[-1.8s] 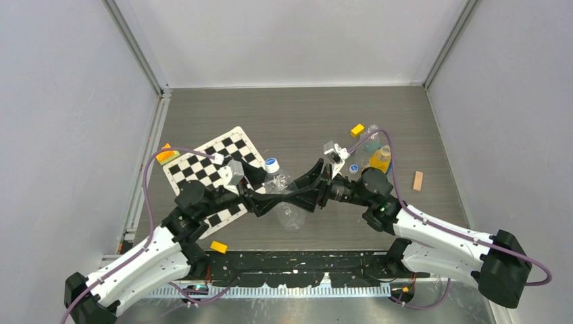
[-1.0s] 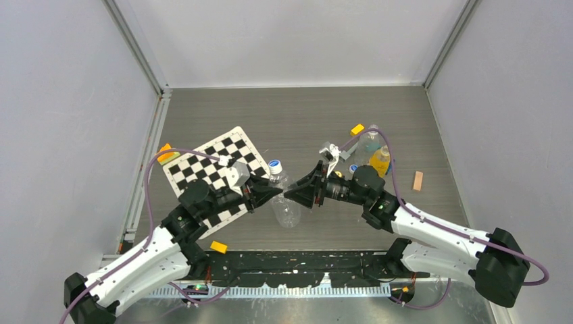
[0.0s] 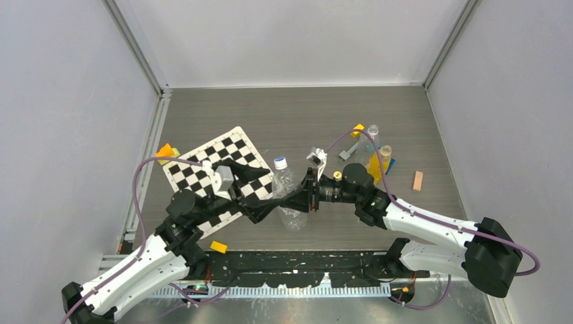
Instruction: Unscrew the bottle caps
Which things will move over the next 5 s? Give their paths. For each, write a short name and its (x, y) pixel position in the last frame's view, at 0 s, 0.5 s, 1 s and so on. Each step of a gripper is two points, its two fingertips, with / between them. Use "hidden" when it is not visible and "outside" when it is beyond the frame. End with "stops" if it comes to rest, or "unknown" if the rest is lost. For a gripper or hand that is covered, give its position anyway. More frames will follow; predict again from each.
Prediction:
clear plastic bottle with blue-white cap: (288, 195) (289, 204) (290, 209) (288, 209) (287, 208) (285, 204) (281, 200) (276, 197) (274, 197) (279, 197) (285, 198)
robot's left gripper: (270, 170)/(283, 198) (257, 152)/(272, 160) (276, 158)/(276, 174) (280, 174)/(277, 185) (278, 173)/(276, 180) (278, 169)/(277, 176) (273, 163)/(275, 168) (265, 161)/(269, 163) (259, 159)/(270, 164) (276, 154)/(281, 163) (281, 159)/(281, 164)
robot's right gripper: (281, 202)/(282, 198) (284, 219)/(285, 214) (283, 217)/(284, 212) (282, 218)/(281, 212) (282, 219)/(281, 213) (280, 214)/(280, 208) (275, 207)/(279, 201) (268, 202)/(274, 196) (271, 203)/(277, 197) (278, 204)/(281, 198) (278, 204)/(280, 199)

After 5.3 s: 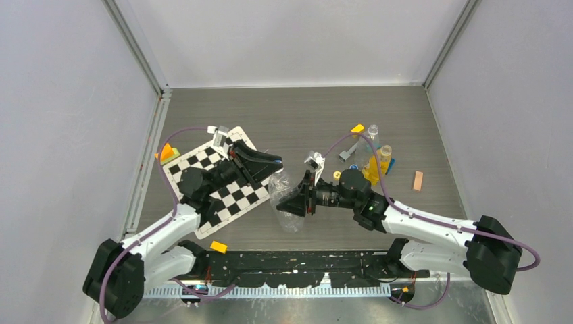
clear plastic bottle with blue-white cap: (286, 198) (282, 193) (279, 191) (288, 191) (285, 199) (285, 199) (284, 198) (282, 198) (278, 198) (280, 195) (291, 187)
robot's left gripper: (281, 158)/(282, 163) (281, 156)/(285, 160) (274, 153)/(280, 156) (268, 158)/(283, 169) (274, 153)/(280, 165) (279, 155)/(279, 164) (281, 160)/(281, 165) (280, 160)/(280, 165) (275, 160)/(277, 164) (263, 158)/(269, 159) (243, 156)/(264, 162)
robot's right gripper: (278, 204)/(280, 199) (273, 201)/(280, 195) (271, 195)/(278, 189) (282, 196)/(288, 189) (276, 207)/(280, 200) (277, 205)/(280, 199) (276, 203)/(279, 197) (275, 205)/(278, 198) (276, 205)/(279, 199) (267, 198)/(274, 192) (288, 187)/(294, 183)

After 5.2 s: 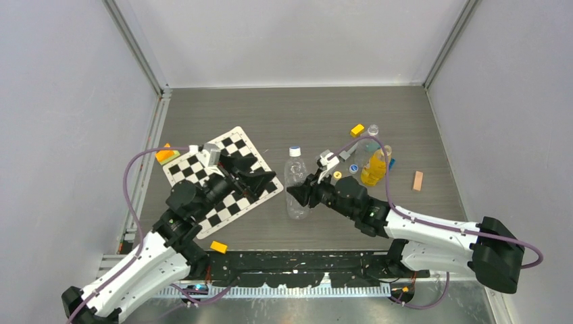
clear plastic bottle with blue-white cap: (296, 183) (294, 184) (291, 184) (287, 187) (282, 191) (277, 192) (276, 196) (275, 195) (274, 194) (275, 196) (277, 201)
robot's left gripper: (258, 158)/(275, 171) (280, 162)/(288, 177) (291, 166)/(293, 175) (287, 171)/(291, 181) (280, 173)/(287, 182) (277, 181)/(285, 191) (278, 181)/(287, 192) (279, 179)/(289, 190) (283, 182)/(289, 188) (286, 183)/(289, 186) (288, 182)/(289, 186)
robot's right gripper: (289, 187)/(295, 184) (285, 188)/(287, 183) (282, 190)/(284, 185) (280, 197)/(288, 186) (288, 195)/(300, 184) (298, 167)/(314, 165) (286, 164)/(293, 165) (286, 162)/(292, 163) (287, 161)/(293, 162) (286, 166)/(291, 164) (286, 167)/(286, 162)

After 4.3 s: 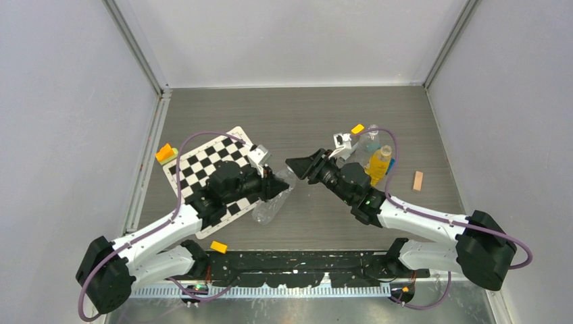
clear plastic bottle with blue-white cap: (275, 194) (276, 200) (277, 204) (272, 197) (262, 197) (253, 201) (253, 202) (254, 204) (255, 209) stops
robot's left gripper: (285, 181)/(288, 184) (286, 180)/(288, 182) (289, 190)/(288, 194) (281, 175)/(282, 180) (274, 194)/(276, 201) (271, 195)/(273, 202) (272, 195)/(274, 202) (271, 194)/(273, 201) (275, 196)/(277, 203) (275, 208)/(275, 215) (276, 207)/(277, 215)
robot's right gripper: (287, 161)/(292, 161) (284, 163)/(287, 159) (290, 178)/(288, 171) (300, 181)/(305, 170) (304, 194)/(315, 192) (296, 191)/(304, 193) (288, 191)/(293, 193) (289, 194)/(292, 196) (294, 202)/(296, 199) (293, 216)/(295, 209) (296, 213)/(298, 206)

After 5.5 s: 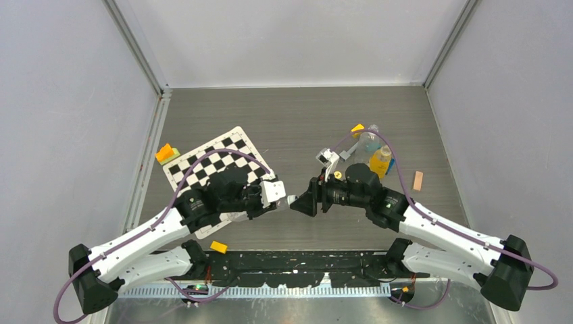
clear plastic bottle with blue-white cap: (258, 207) (258, 208) (258, 209) (260, 214) (262, 216) (265, 207) (269, 200) (273, 195) (277, 193) (280, 191) (287, 177)
robot's left gripper: (275, 199)/(277, 206) (275, 199)/(277, 206) (275, 200)/(277, 208) (278, 205)/(279, 213) (277, 210)/(278, 217) (280, 199)/(282, 206) (280, 190)/(284, 195) (283, 182)/(287, 186) (288, 179)/(293, 182) (292, 176)/(296, 180) (285, 171)/(300, 186)
robot's right gripper: (291, 205)/(300, 196) (290, 198)/(295, 196) (291, 202)/(294, 200) (294, 213)/(296, 207) (296, 219)/(296, 209) (304, 205)/(305, 203) (313, 191)/(314, 189) (324, 180)/(328, 177) (320, 167)/(335, 163) (295, 166)/(306, 168) (297, 166)/(303, 167)

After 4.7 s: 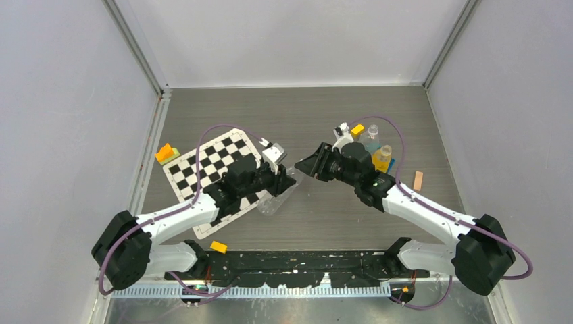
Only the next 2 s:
clear plastic bottle with blue-white cap: (280, 190) (294, 164) (309, 148) (315, 150) (315, 150)
robot's left gripper: (291, 176)/(295, 180) (277, 166)/(297, 181) (251, 160)/(276, 170) (245, 160)/(272, 168) (245, 163)/(271, 171)
robot's right gripper: (297, 166)/(303, 167) (303, 151)/(310, 151) (312, 136)/(321, 134) (311, 136)/(323, 133) (308, 140)/(331, 135)

